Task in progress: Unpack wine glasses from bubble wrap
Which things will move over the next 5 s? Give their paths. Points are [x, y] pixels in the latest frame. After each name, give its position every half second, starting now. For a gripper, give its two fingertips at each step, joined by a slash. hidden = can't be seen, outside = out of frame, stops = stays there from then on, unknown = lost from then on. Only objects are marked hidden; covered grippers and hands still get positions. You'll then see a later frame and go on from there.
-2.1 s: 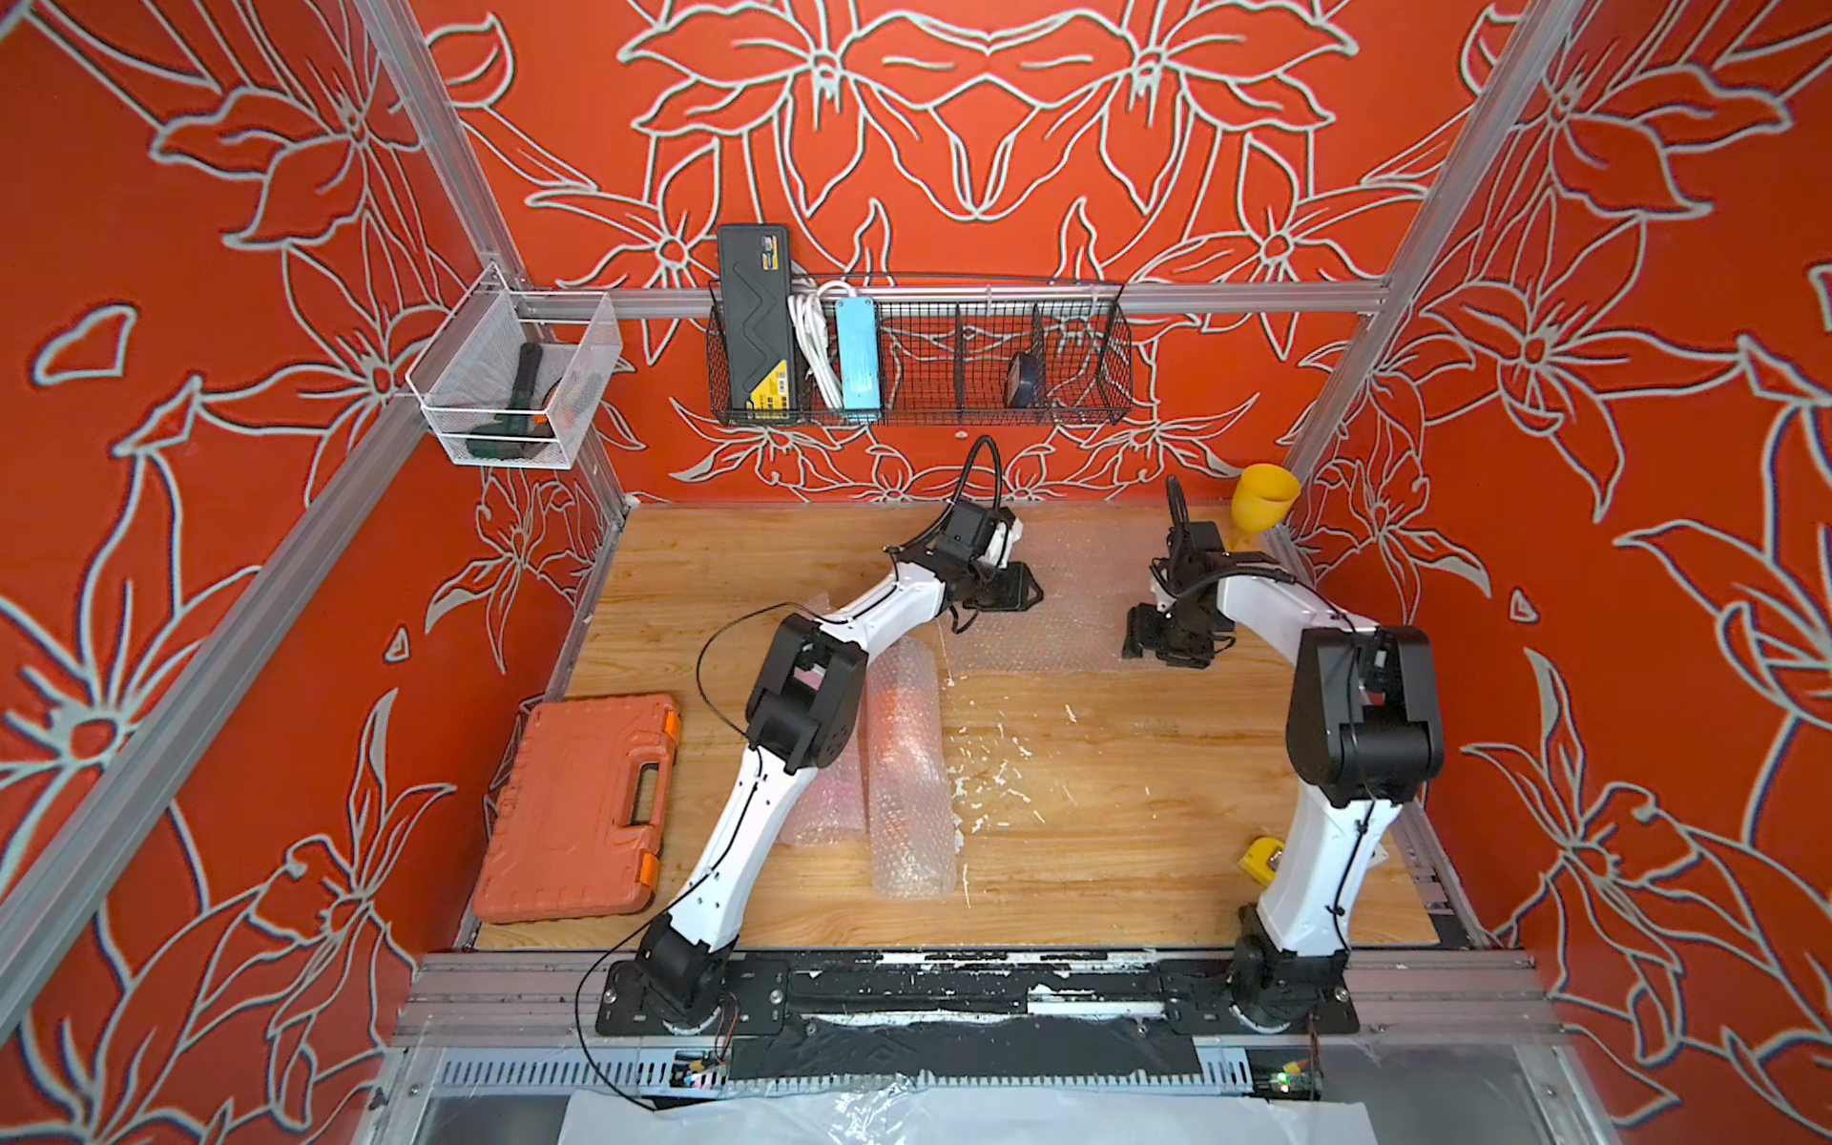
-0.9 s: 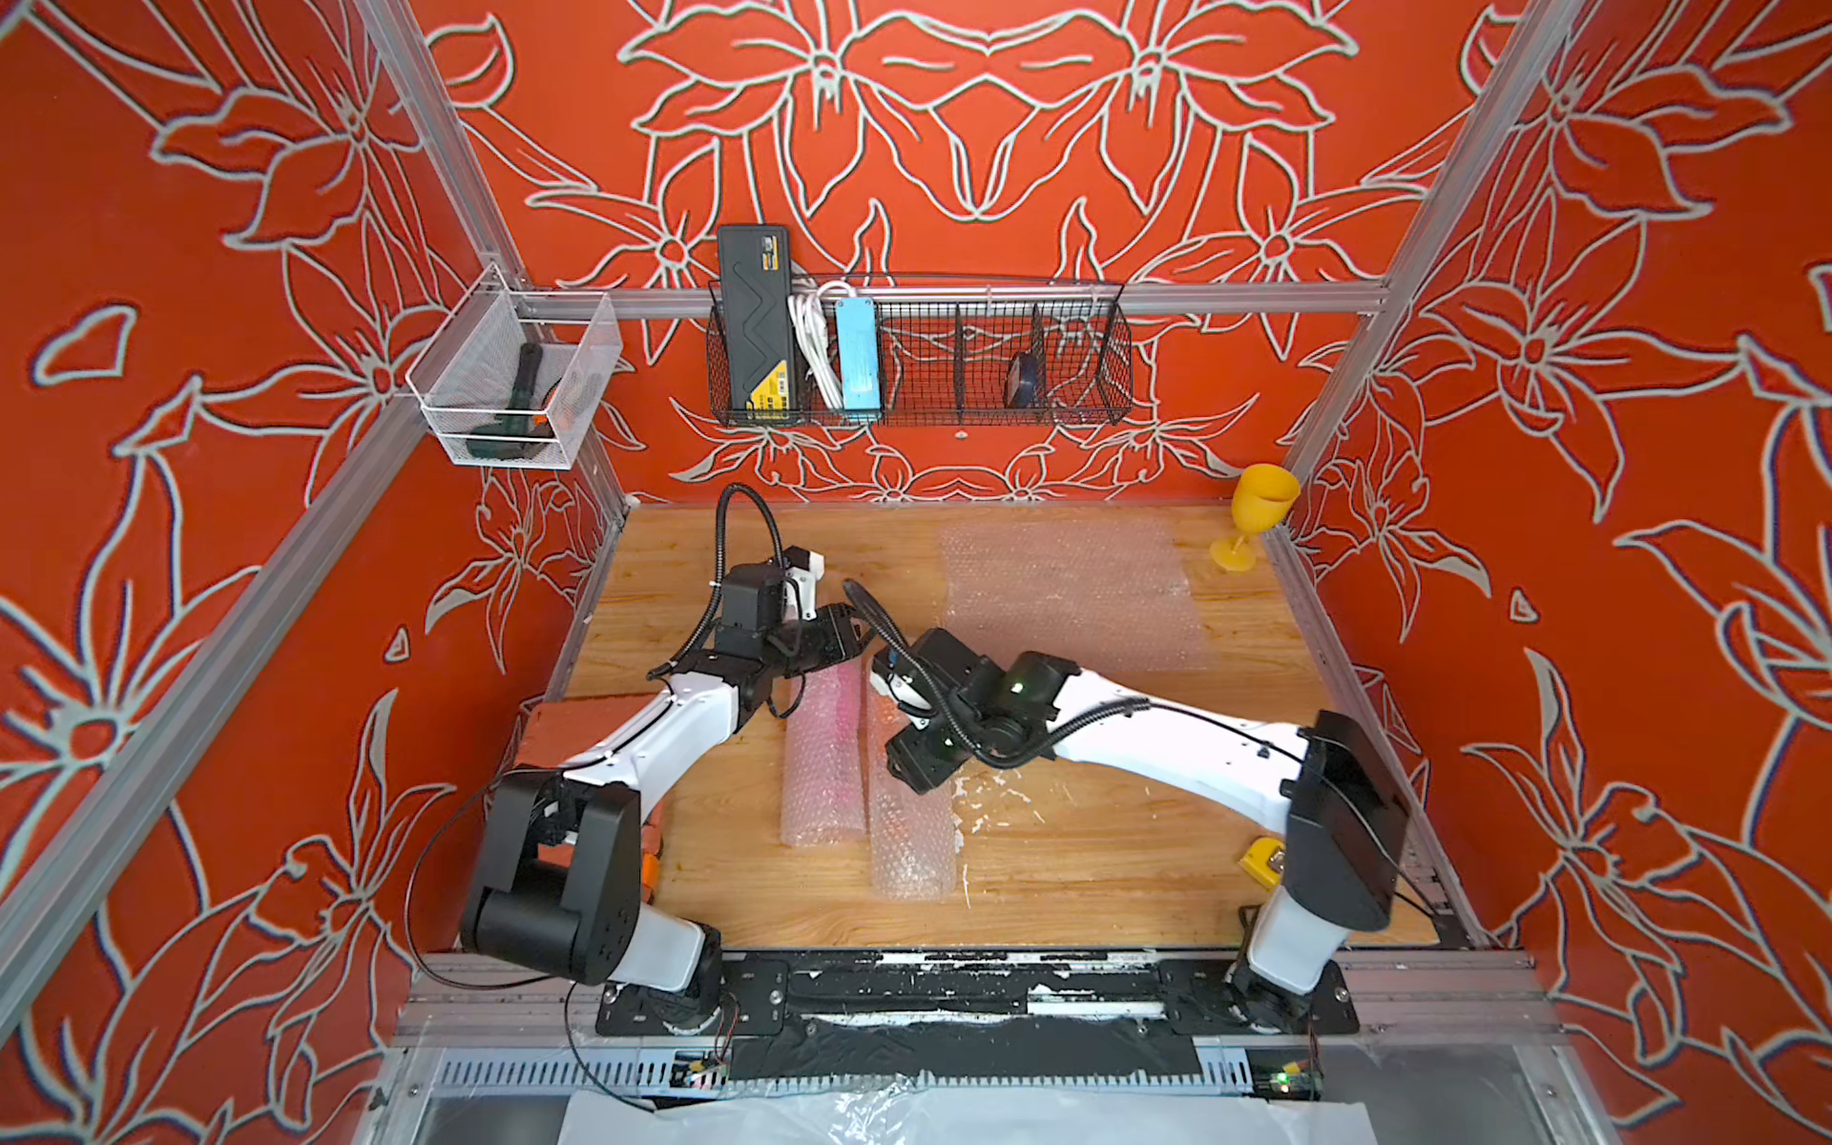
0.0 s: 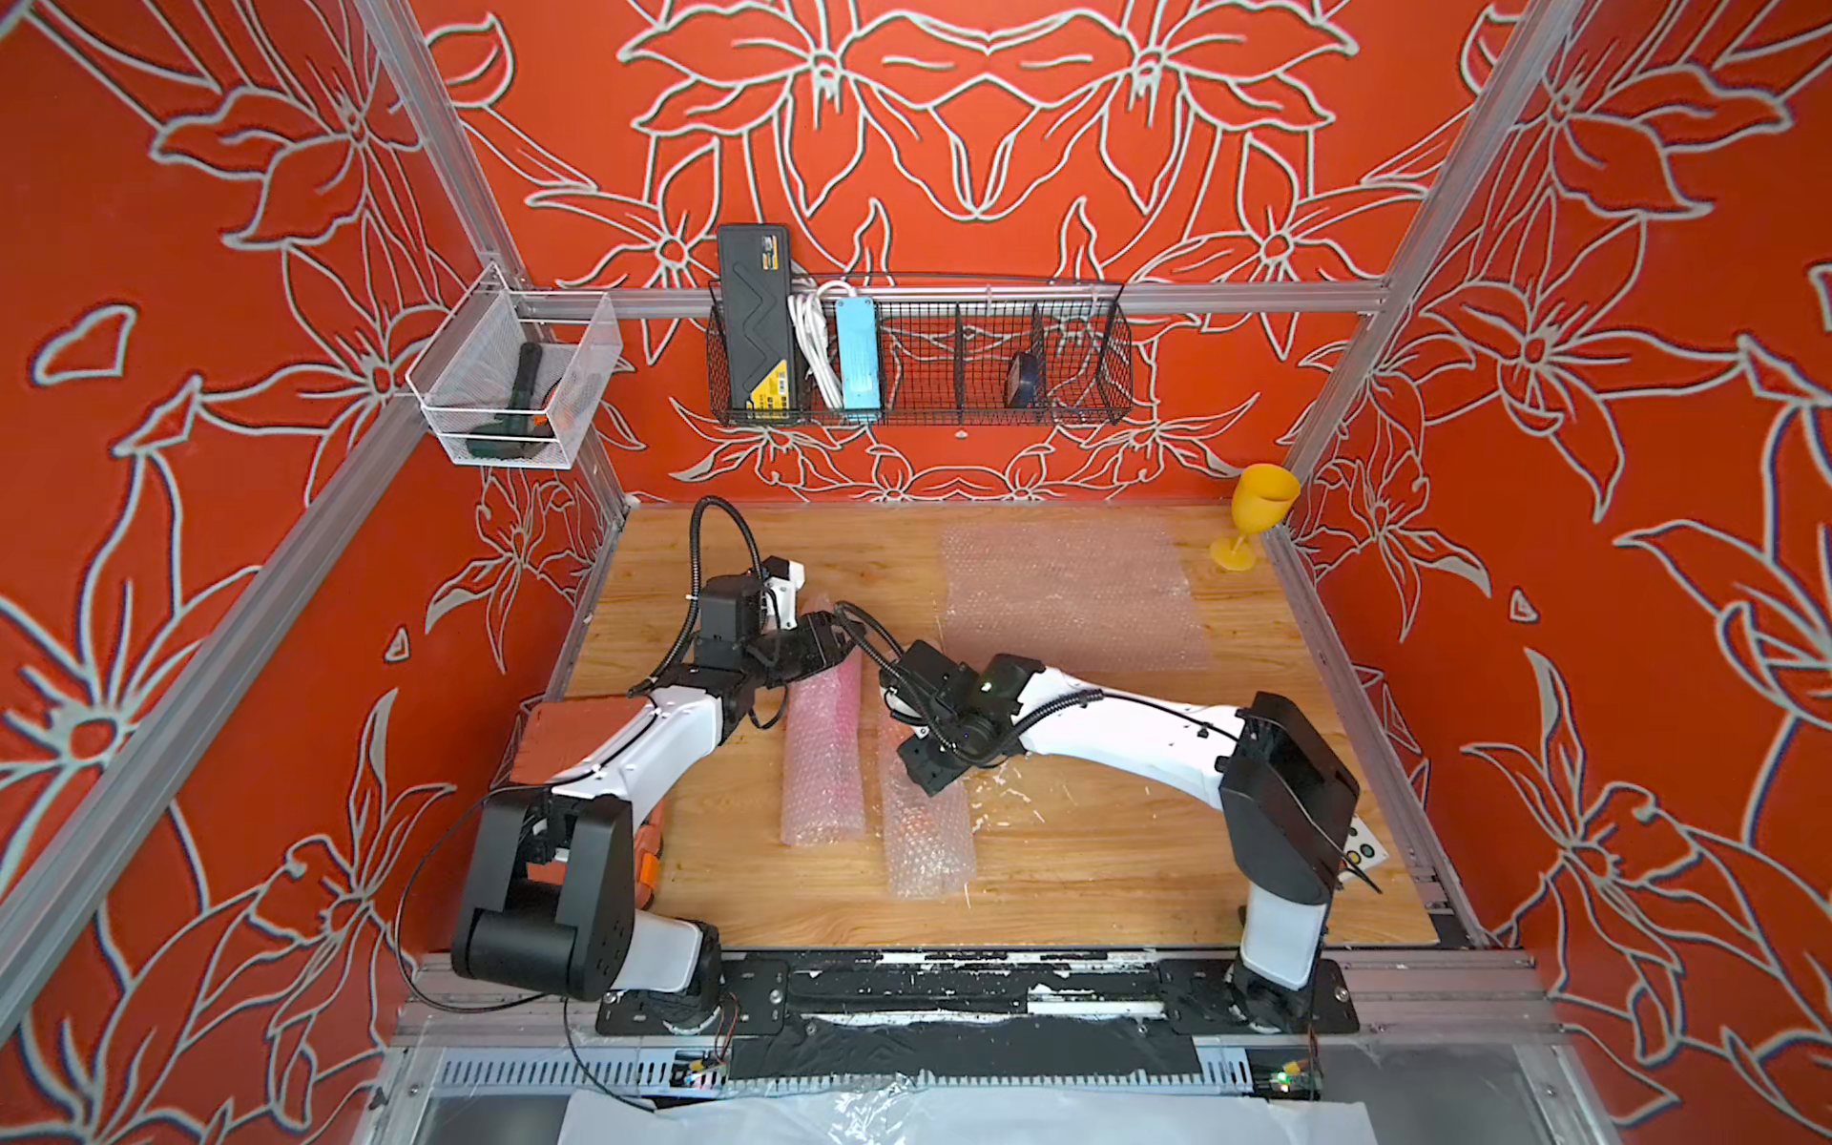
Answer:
orange wine glass: [922, 756] [925, 756] [944, 759] [1011, 758] [1058, 755] stops
clear bubble wrap sheet: [925, 767] [926, 767] [946, 773] [1011, 772] [1056, 767] stops
left gripper: [865, 627]/[862, 635] [863, 625]/[860, 634] [865, 629]/[862, 637] [909, 652]/[906, 661] [969, 685]/[965, 694] [1014, 714]/[1009, 722] [1059, 742]/[1053, 751] [1060, 746]/[1054, 754] [1046, 742]/[1040, 751] [1059, 733]/[1055, 744] [1069, 745]/[1064, 754]
right gripper: [899, 759]/[927, 793] [920, 746]/[942, 779] [952, 749]/[972, 783] [1024, 750]/[1038, 785] [1073, 745]/[1081, 782] [1082, 746]/[1089, 783] [1091, 747]/[1097, 784] stops

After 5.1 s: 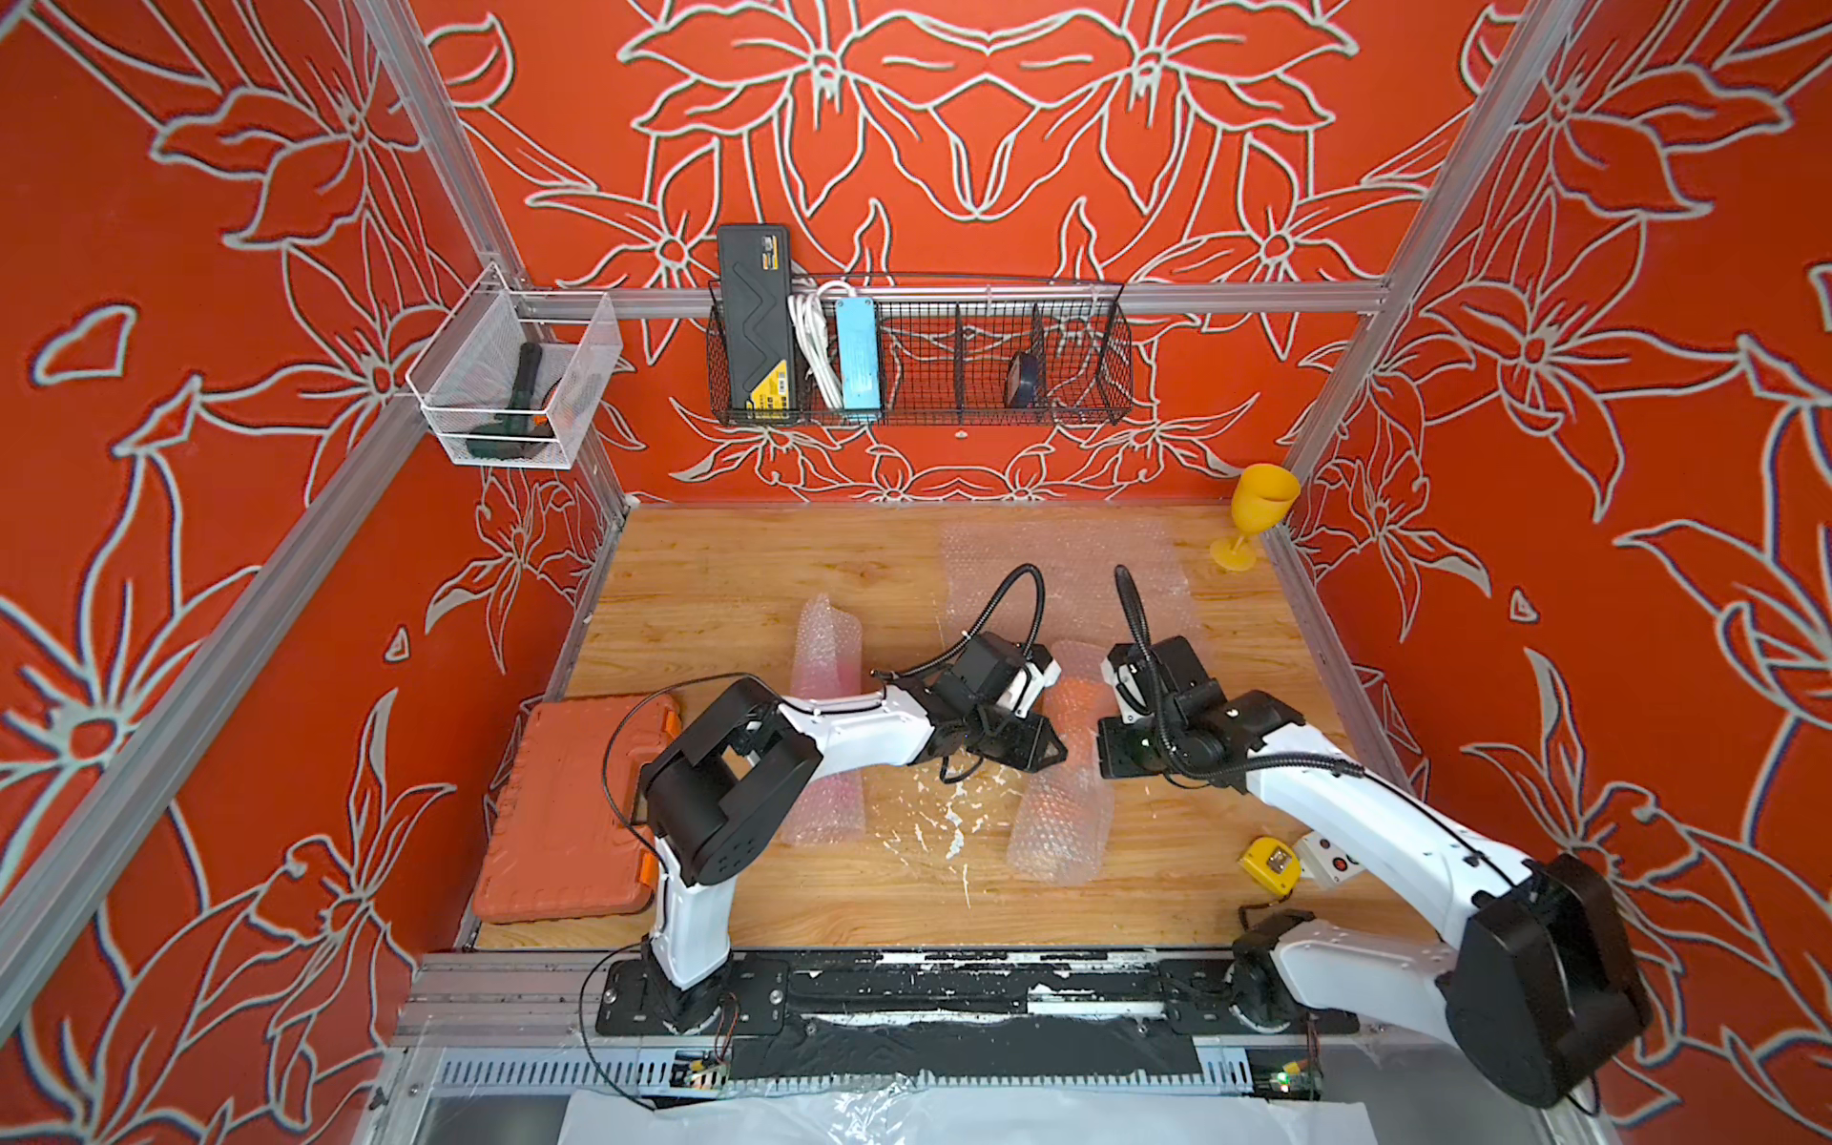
orange wine glass: [1068, 747] [1065, 745] [1062, 743] [1059, 741] [1053, 740] [1050, 741] [1050, 741] [1049, 741] [1044, 741] [1035, 740] [1026, 739]
left gripper: [1071, 750]/[1065, 759] [1063, 747]/[1058, 756] [1055, 744]/[1052, 753] [1048, 741]/[1045, 750] [1041, 739]/[1038, 747] [1039, 739]/[1036, 747] [1037, 739]/[1034, 747] [1032, 739]/[1029, 747] [1025, 739]/[1022, 747] [1013, 737]/[1010, 746] [1008, 743]/[1002, 751]
right gripper: [1099, 739]/[1102, 776] [1103, 737]/[1107, 774] [1107, 735]/[1112, 772] [1111, 733]/[1116, 770] [1111, 733]/[1116, 768] [1112, 733]/[1118, 767] [1115, 733]/[1120, 767] [1118, 733]/[1123, 767] [1123, 736]/[1129, 769] [1131, 739]/[1135, 771] [1143, 739]/[1146, 771]

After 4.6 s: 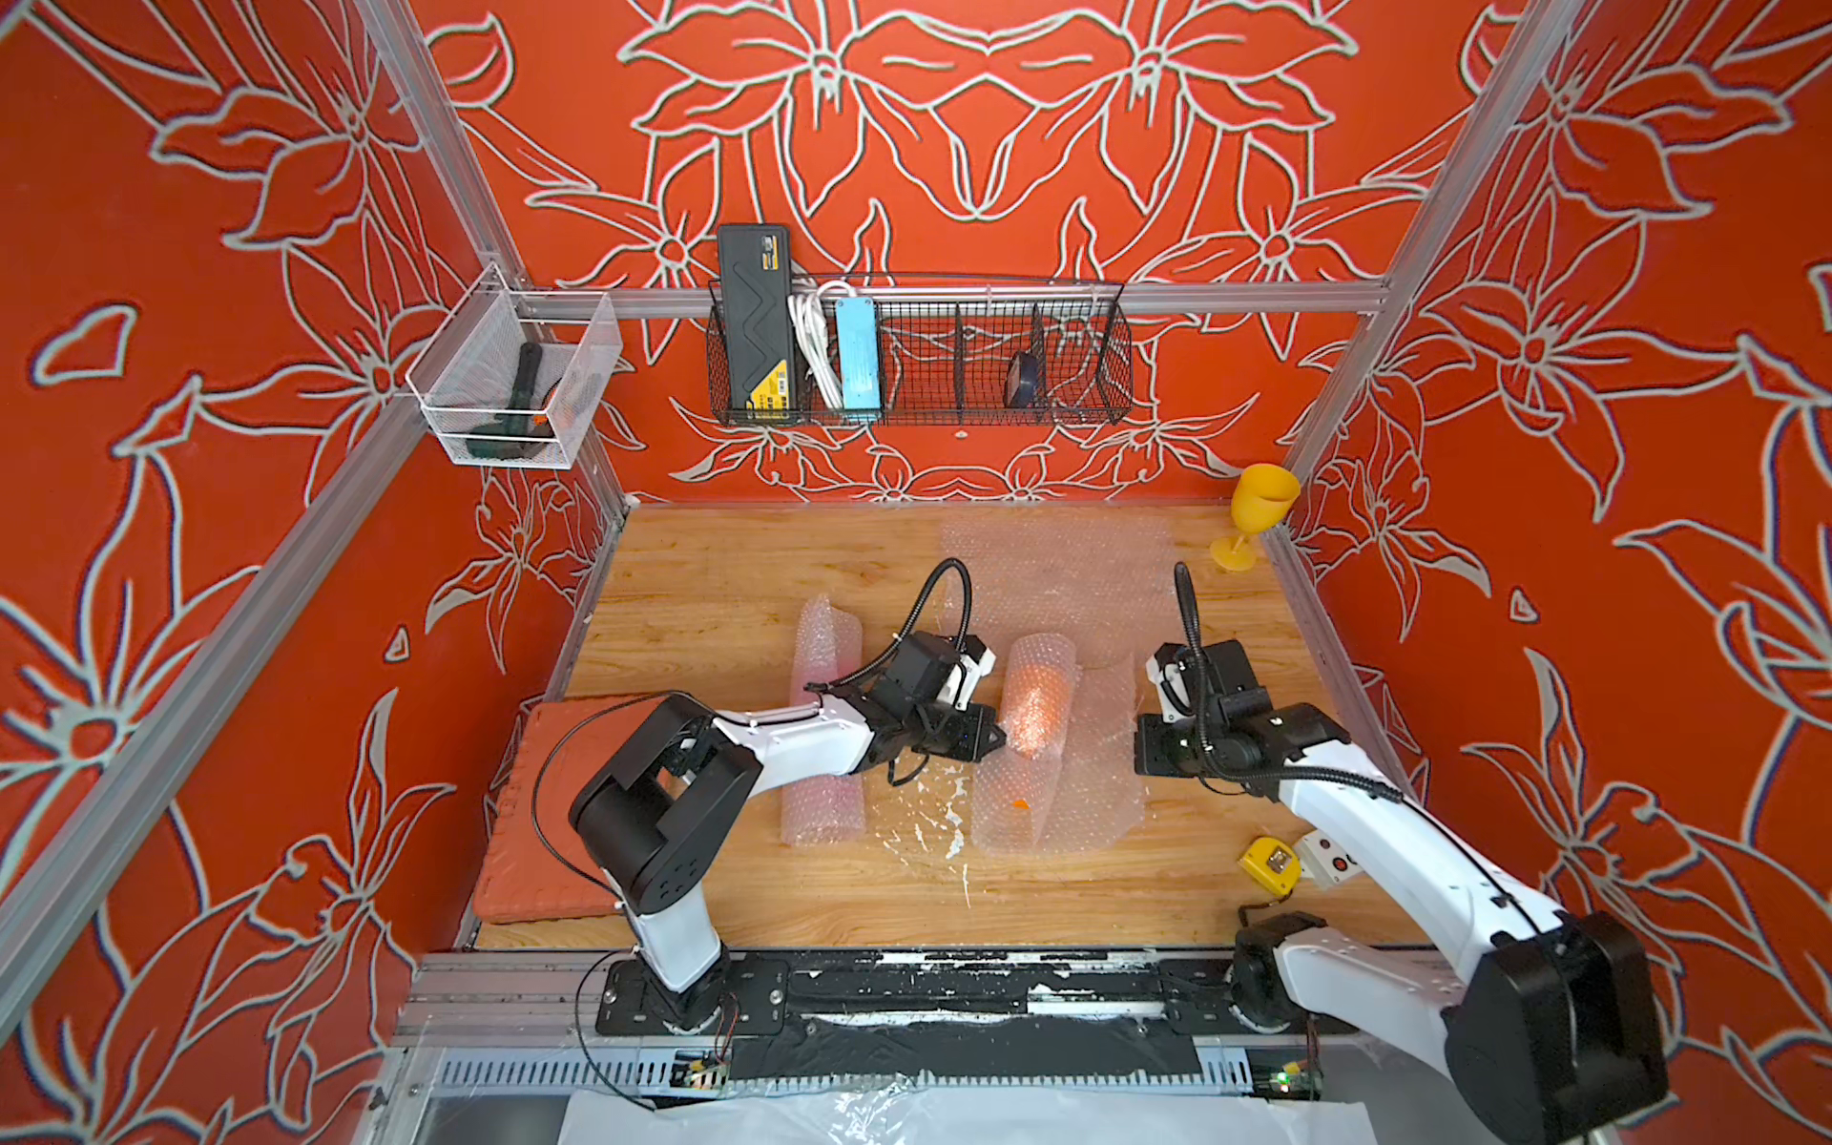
orange wine glass: [1030, 739] [1025, 739] [1048, 744] [1068, 754] [1083, 761] stops
clear bubble wrap sheet: [1056, 750] [1068, 753] [1111, 759] [1117, 771] [1124, 783] stops
left gripper: [1008, 736]/[1005, 744] [1008, 744]/[1002, 753] [1025, 750]/[1019, 759] [1041, 769]/[1035, 778] [1055, 777]/[1049, 786] [1024, 751]/[1018, 760] [1011, 744]/[1006, 752] [1013, 756]/[1011, 764] [1044, 781]/[1039, 789] [1062, 796]/[1056, 804] [1060, 794]/[1054, 803]
right gripper: [1134, 739]/[1136, 773] [1145, 739]/[1148, 770] [1177, 739]/[1177, 764] [1189, 745]/[1189, 764] [1201, 749]/[1201, 764] [1202, 728]/[1204, 745] [1178, 702]/[1184, 716] [1113, 736]/[1119, 744] [1108, 739]/[1114, 748] stops

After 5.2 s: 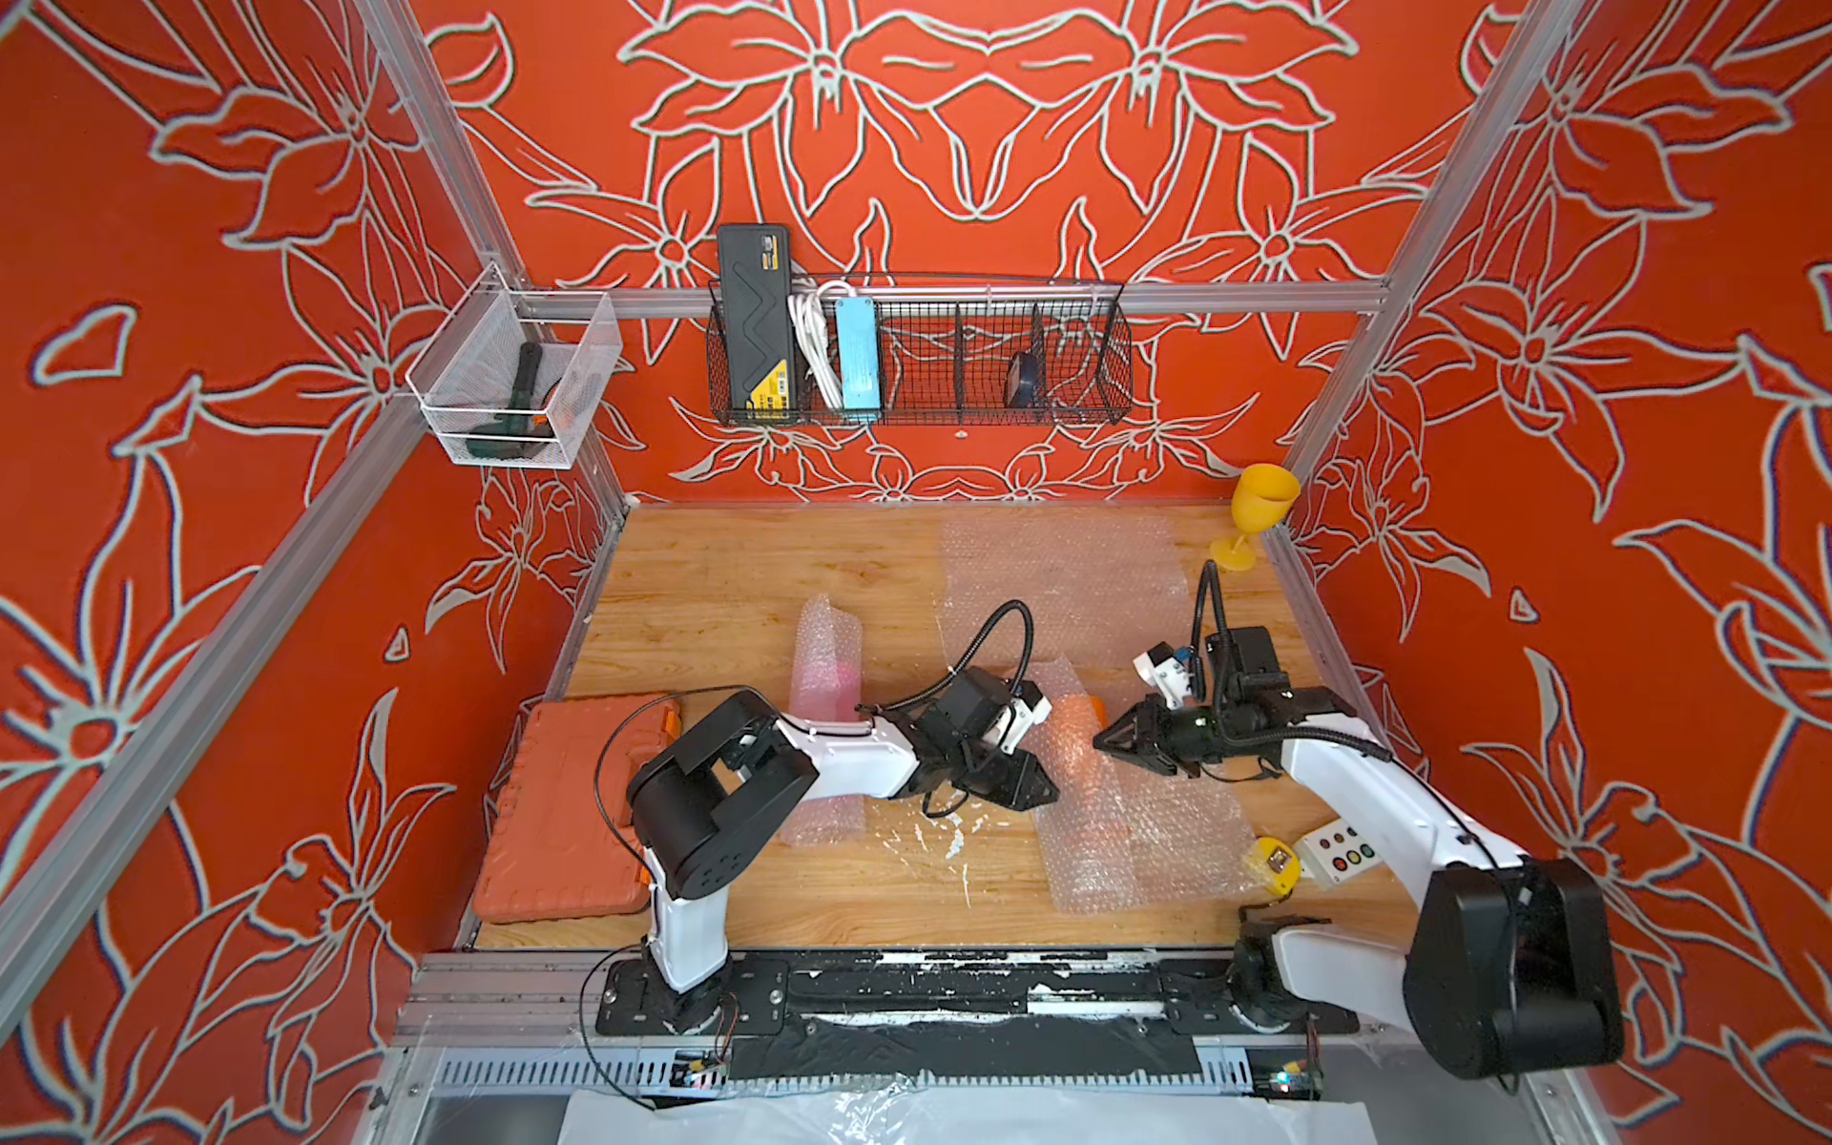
clear bubble wrap sheet: [1131, 790] [1120, 791] [1104, 795] [1084, 800] stops
left gripper: [1059, 793]/[1053, 801] [1010, 748]/[1005, 757] [954, 716]/[949, 725] [958, 718]/[952, 727] [976, 746]/[970, 754] [992, 766]/[987, 775] [996, 774]/[990, 783] stops
right gripper: [1091, 741]/[1096, 750] [1051, 743]/[1057, 752] [1002, 748]/[1007, 756] [984, 749]/[989, 758] [1031, 708]/[1044, 723] [1090, 695]/[1105, 718] [1112, 704]/[1124, 729] [1101, 720]/[1117, 742] [1077, 732]/[1103, 746] [1060, 728]/[1092, 740] [1043, 724]/[1080, 733]

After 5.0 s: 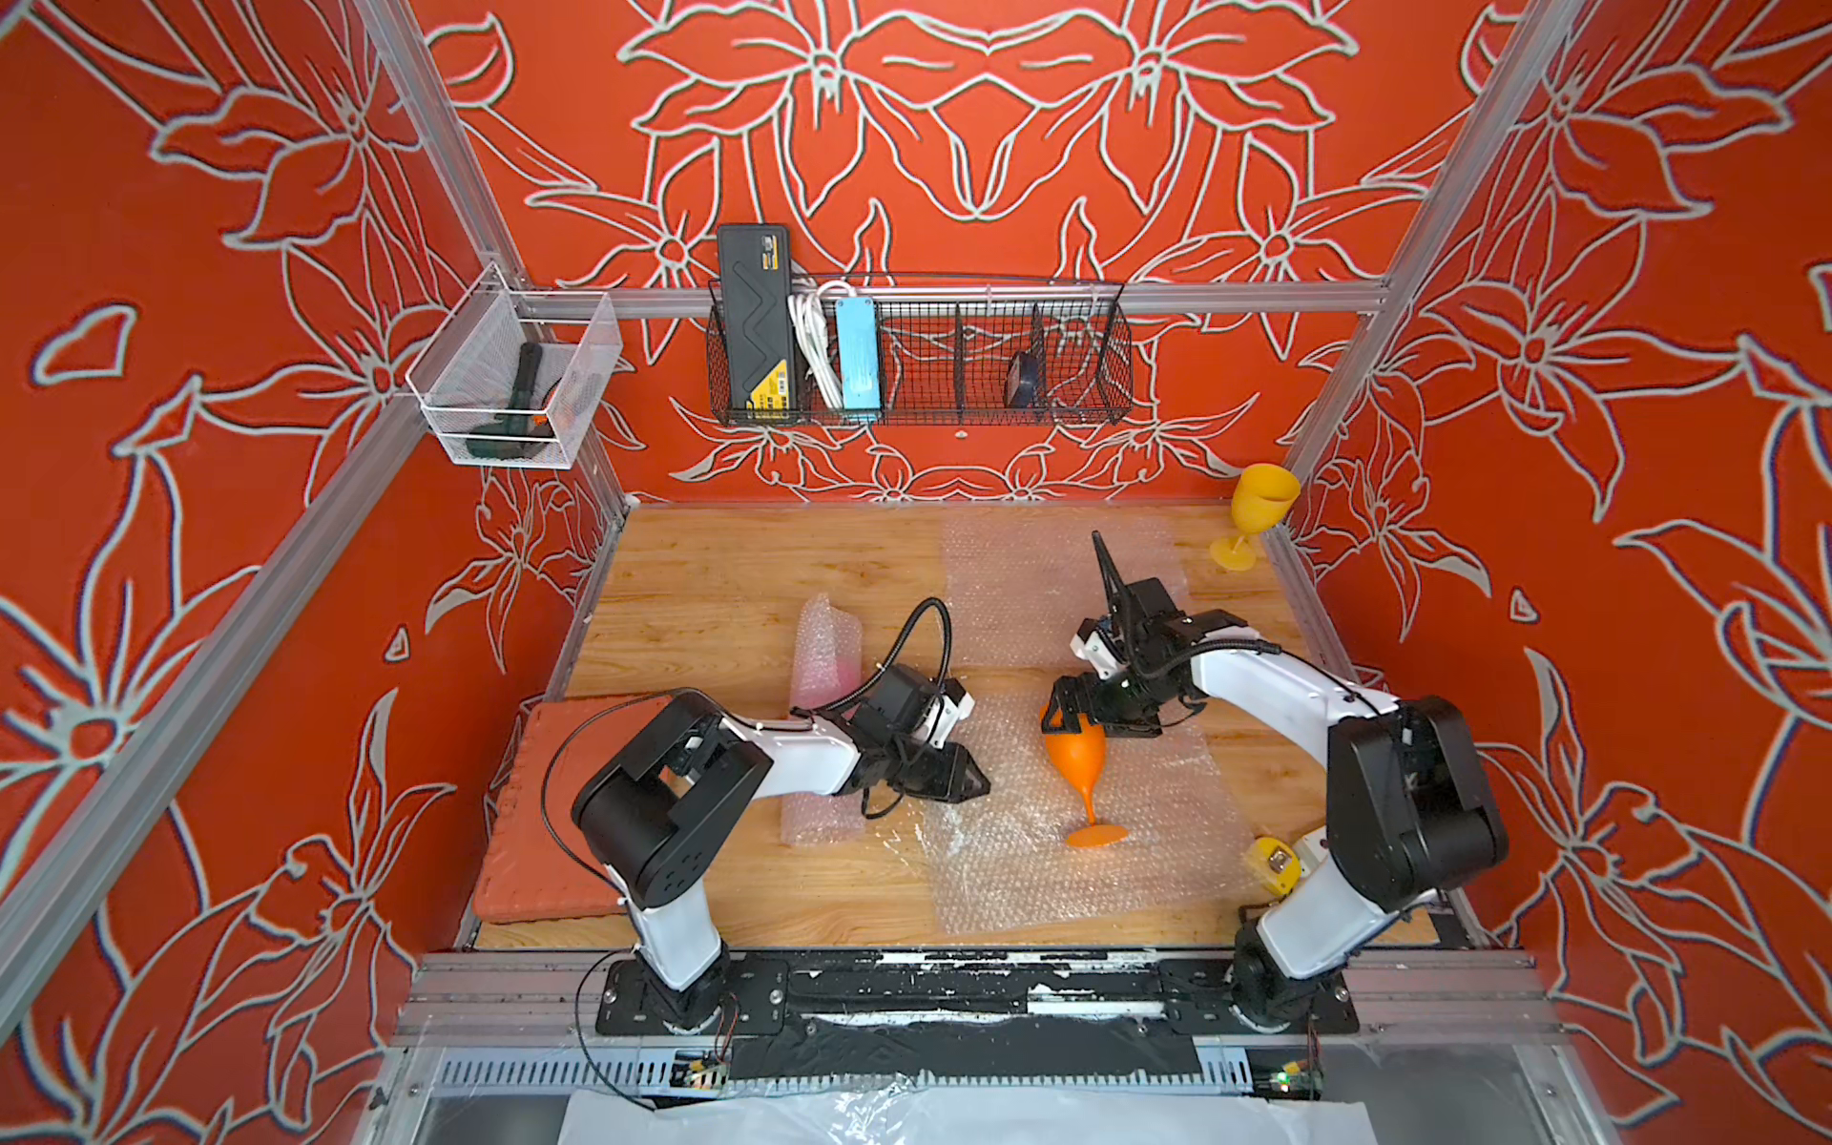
orange wine glass: [1082, 767] [1082, 767] [1082, 767] [1093, 756] [1154, 695] [1232, 629] [1262, 584] stops
right gripper: [1042, 724]/[1079, 733] [1043, 728]/[1078, 735] [1045, 732]/[1077, 738] [1056, 714]/[1088, 725] [1124, 653]/[1148, 671] [1208, 598]/[1227, 610] [1240, 554]/[1259, 565] [1240, 535]/[1271, 547] [1236, 539]/[1287, 550] [1225, 555]/[1291, 568] [1225, 567]/[1251, 584]

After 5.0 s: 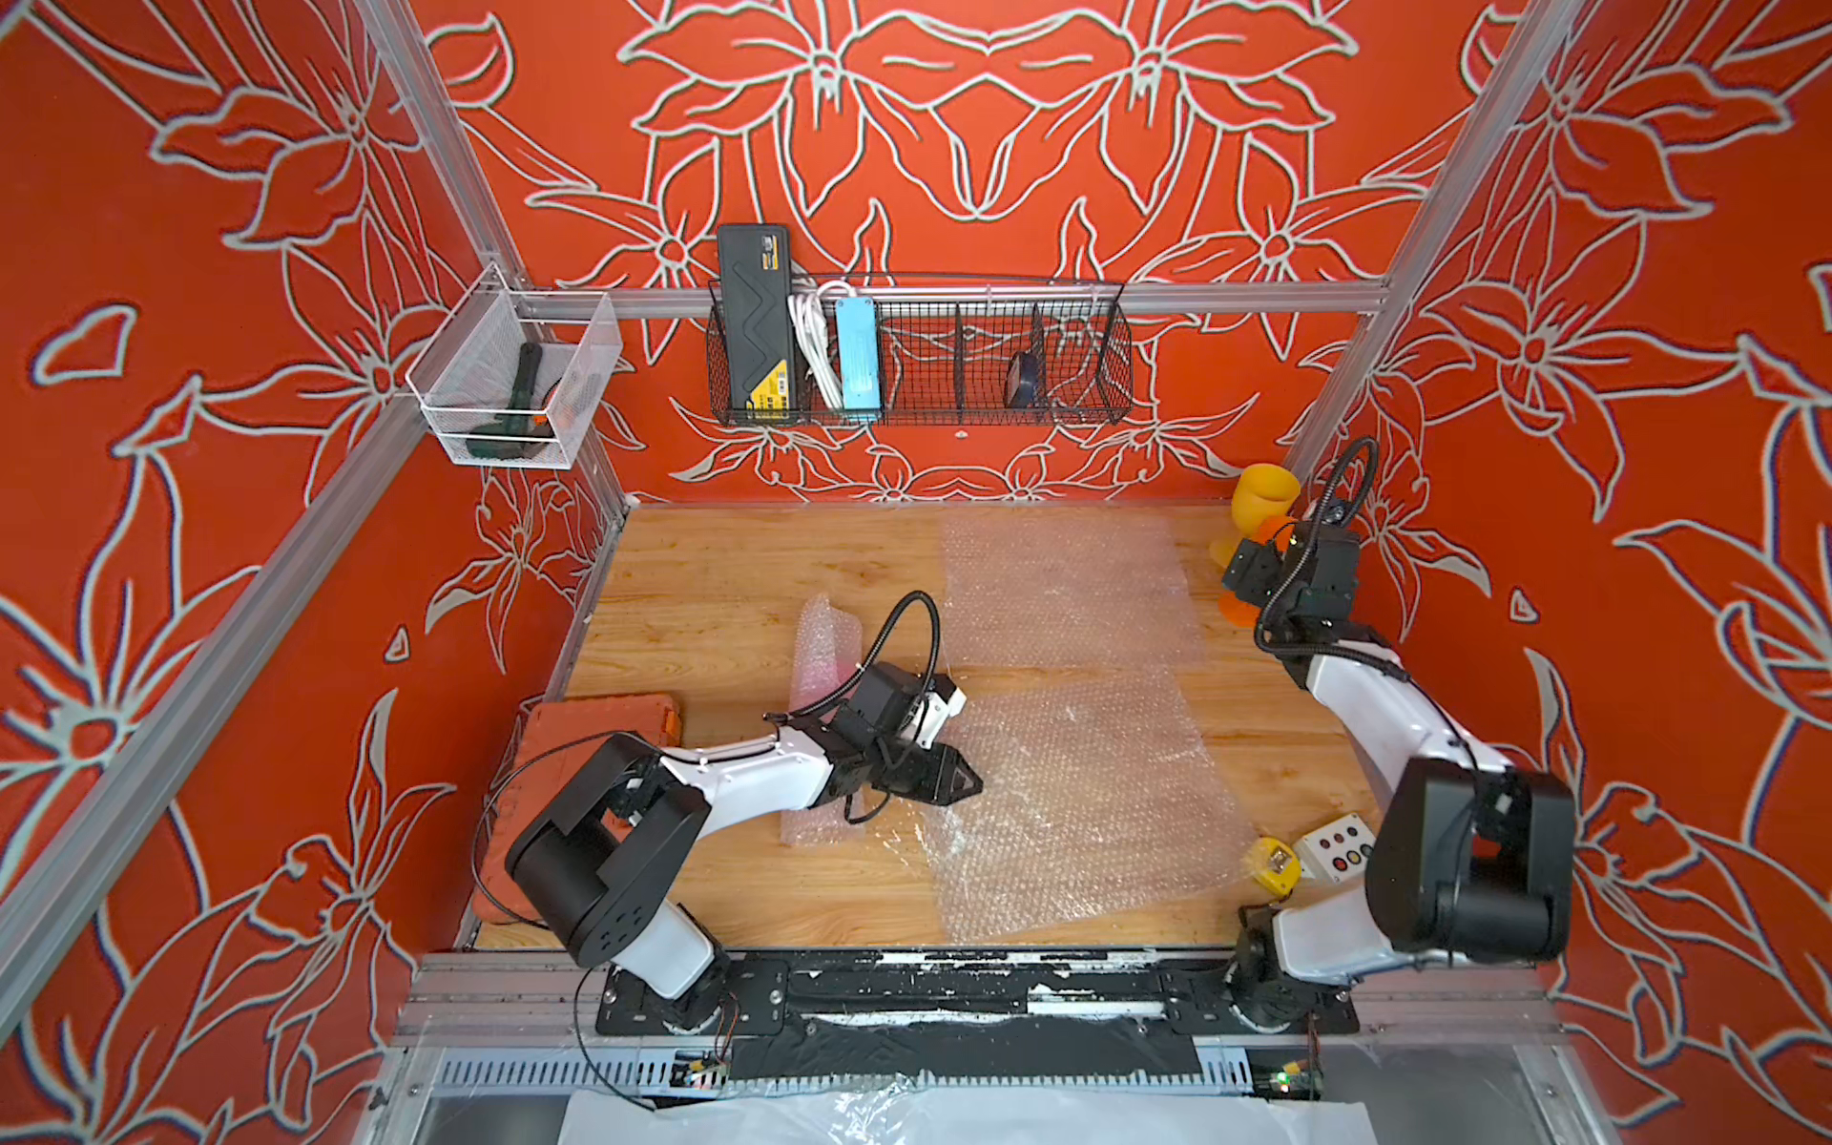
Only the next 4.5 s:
left gripper: [985, 784]/[979, 793] [982, 784]/[976, 793] [996, 765]/[990, 773] [996, 753]/[990, 761] [935, 732]/[917, 741] [873, 711]/[843, 720] [852, 706]/[812, 714] [841, 715]/[801, 720] [841, 721]/[804, 728] [849, 721]/[814, 730]
right gripper: [1225, 567]/[1251, 584] [1094, 684]/[1111, 710] [1094, 720]/[1110, 740] [1122, 716]/[1136, 736] [1080, 708]/[1097, 728] [1039, 701]/[1058, 721] [1021, 699]/[1044, 719] stops

